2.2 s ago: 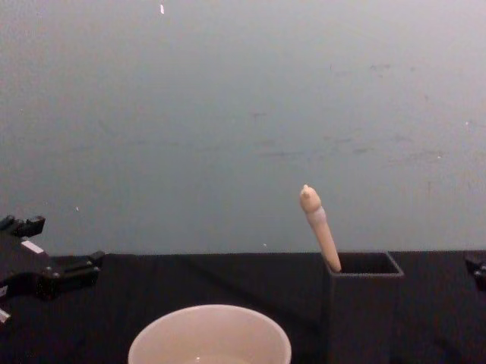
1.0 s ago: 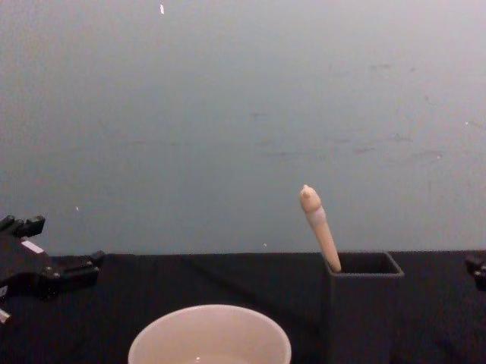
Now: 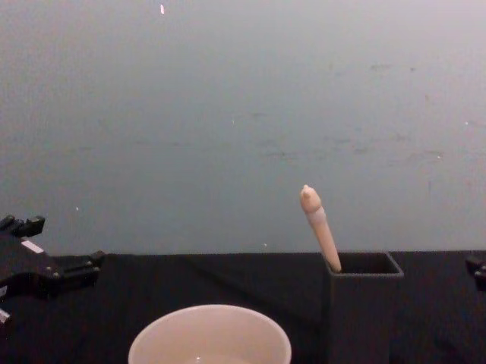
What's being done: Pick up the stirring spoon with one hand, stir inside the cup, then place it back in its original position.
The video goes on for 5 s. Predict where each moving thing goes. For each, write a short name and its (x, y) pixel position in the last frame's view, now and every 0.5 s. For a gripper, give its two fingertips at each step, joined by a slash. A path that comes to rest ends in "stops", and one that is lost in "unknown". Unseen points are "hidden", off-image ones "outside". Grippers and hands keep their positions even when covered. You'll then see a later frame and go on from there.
spoon with peach handle: (335, 267) (335, 267) (335, 267) (335, 267) (335, 267) (335, 267) (335, 267) (335, 267) (335, 267) (335, 266) (338, 257)
robot's right gripper: (474, 263)/outside (451, 230)/outside (381, 233)/(432, 201) (327, 244)/(379, 209) (296, 242)/(349, 208) (282, 241)/(336, 205) (283, 238)/(337, 200) (284, 237)/(335, 201) (295, 228)/(323, 208) (306, 222)/(317, 215) (309, 219)/(320, 212)

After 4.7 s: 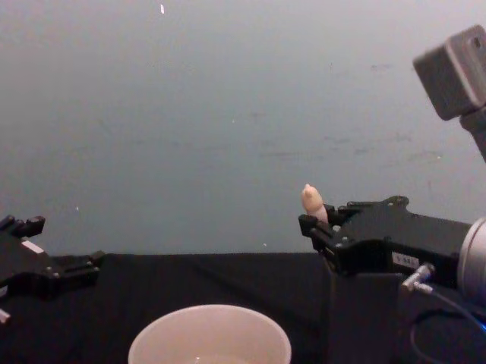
spoon with peach handle: (336, 266) (339, 250) (352, 212) (360, 155) (318, 159) (280, 193) (247, 238) (217, 271) (212, 281) (210, 290) (222, 293)
black square utensil holder: (362, 313) (358, 303) (361, 310) stops
robot's right gripper: (306, 222)/(317, 215) (314, 205)/(325, 198) (331, 164)/(342, 159) (346, 109)/(358, 107) (321, 92)/(332, 93) (268, 143)/(280, 142) (239, 185)/(250, 183) (207, 222)/(219, 218) (195, 239)/(207, 235) (200, 239)/(212, 235) (215, 238)/(227, 234)

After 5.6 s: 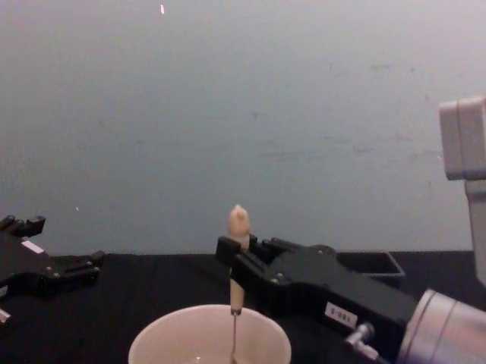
spoon with peach handle: (237, 298) (211, 321) (194, 312) (210, 291) (219, 295) (218, 306) (217, 316) (203, 305) (217, 295) (233, 291) (224, 311)
robot's right gripper: (227, 246)/(238, 241) (197, 266)/(209, 260) (181, 260)/(194, 255) (201, 238)/(213, 234) (221, 241)/(233, 237) (238, 240)/(249, 236) (214, 259)/(226, 254) (187, 254)/(200, 249) (207, 242)/(219, 238) (223, 237)/(235, 233) (213, 263)/(225, 257)

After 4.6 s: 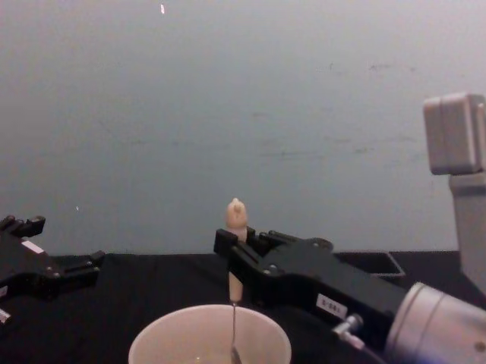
spoon with peach handle: (235, 290) (218, 310) (188, 306) (213, 284) (230, 283) (251, 227) (304, 156) (349, 150) (358, 170) (360, 199) (364, 228)
robot's right gripper: (225, 238)/(237, 234) (207, 265)/(220, 259) (174, 251)/(188, 246) (201, 234)/(213, 230) (217, 242)/(229, 237) (243, 171)/(255, 168) (308, 96)/(320, 96) (354, 92)/(367, 92) (353, 118)/(365, 118) (356, 147)/(369, 146) (356, 177)/(369, 175)

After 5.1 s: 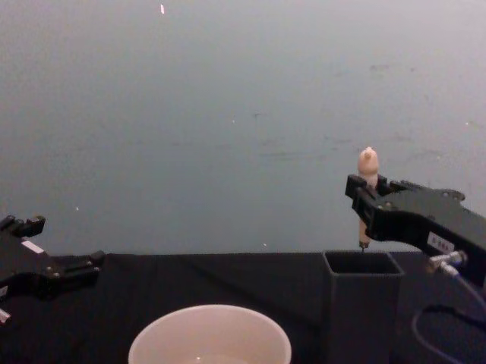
spoon with peach handle: (364, 234) (364, 246) (356, 273) (350, 293) stops
robot's right gripper: (356, 183)/(369, 181) (355, 196)/(368, 193) (345, 194)/(373, 189) (330, 196)/(388, 186) (351, 163)/(416, 156) (405, 204)/(468, 190) (405, 269)/(466, 250) (405, 277)/(466, 257) stops

